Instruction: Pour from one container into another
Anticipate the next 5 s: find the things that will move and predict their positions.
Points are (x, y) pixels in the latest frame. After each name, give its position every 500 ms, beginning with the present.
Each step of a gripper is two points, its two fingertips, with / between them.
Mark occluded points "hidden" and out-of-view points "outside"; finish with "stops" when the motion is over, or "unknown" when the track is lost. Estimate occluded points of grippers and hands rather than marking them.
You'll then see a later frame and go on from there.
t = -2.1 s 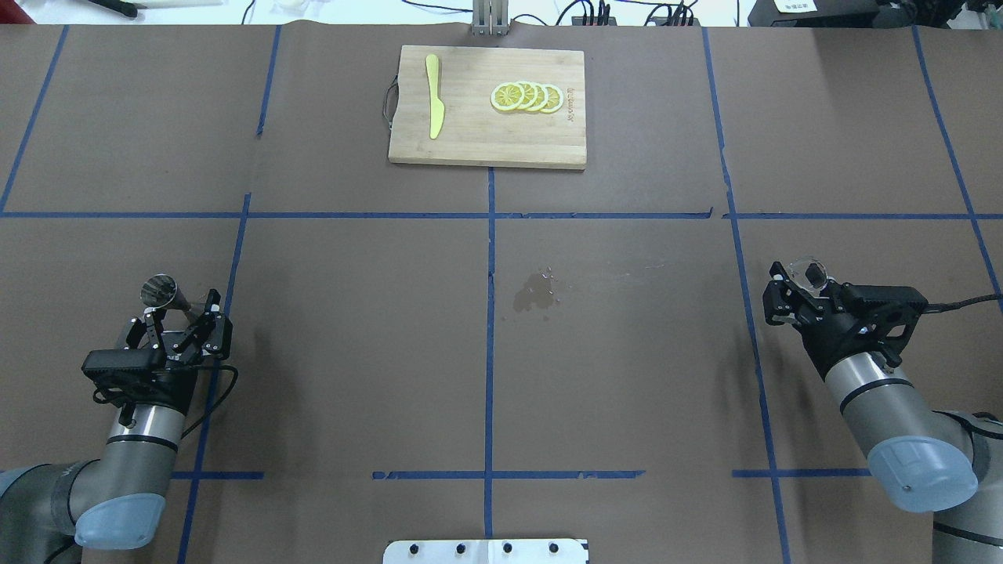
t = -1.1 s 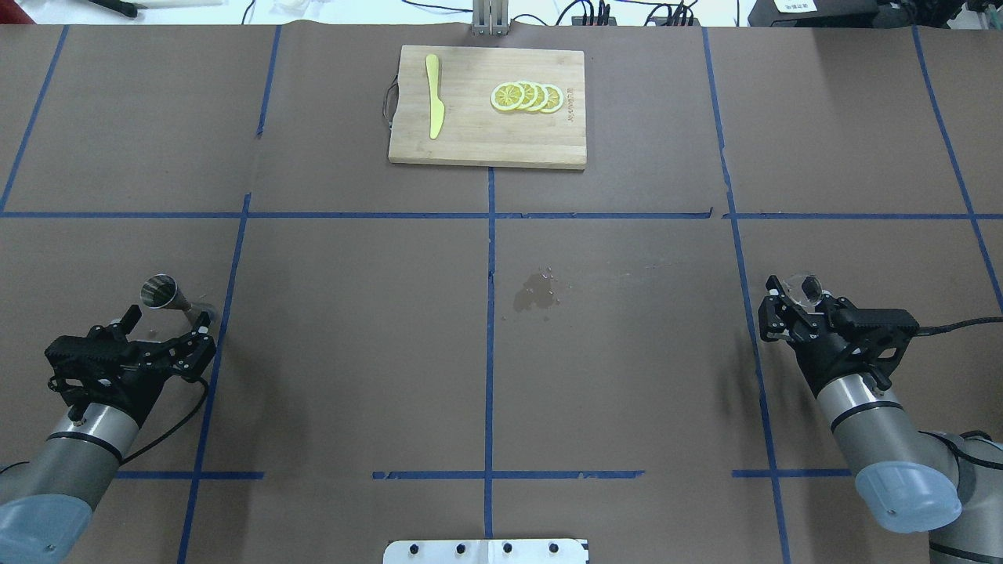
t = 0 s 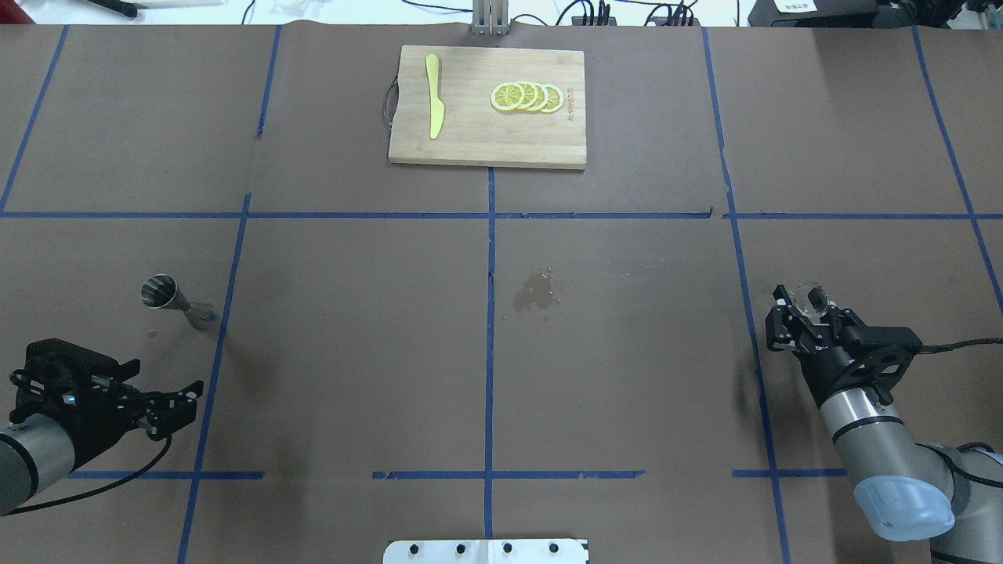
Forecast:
small clear glass cup: (801, 301) (793, 312) (790, 321) (794, 327) stops
robot's left gripper: (140, 367)/(199, 387) (142, 377)/(200, 400) (143, 378)/(200, 402) (143, 377)/(200, 401) (143, 377)/(200, 401) (146, 377)/(202, 400) (150, 376)/(207, 400) (152, 376)/(208, 399) (160, 386)/(215, 411) (152, 416)/(207, 442) (134, 446)/(193, 470)
robot's right gripper: (778, 287)/(809, 288) (767, 300)/(798, 300) (765, 310)/(796, 309) (764, 311)/(798, 311) (752, 315)/(810, 314) (754, 316)/(812, 312) (766, 321)/(826, 316) (769, 330)/(829, 324) (794, 363)/(853, 354) (812, 410)/(870, 398) (845, 458)/(906, 447)

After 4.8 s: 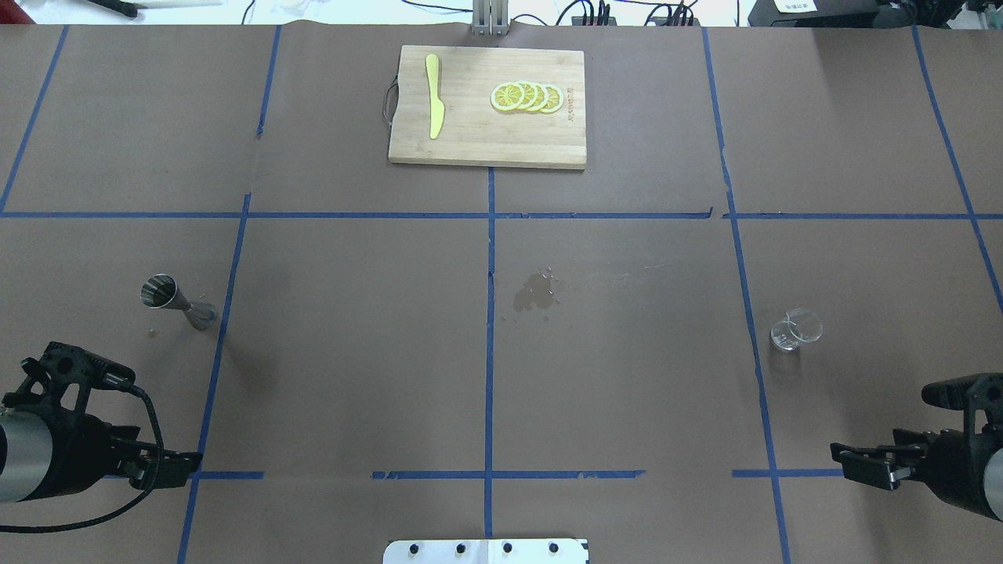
robot's left gripper: (137, 438)/(196, 463) (133, 458)/(193, 482) (135, 357)/(198, 384) (101, 197)/(167, 231) (12, 76)/(75, 107) outside outside outside outside outside outside
robot's right gripper: (835, 450)/(893, 437) (875, 435)/(941, 429) (919, 371)/(989, 361) (948, 338)/outside (964, 298)/outside outside outside outside outside outside outside

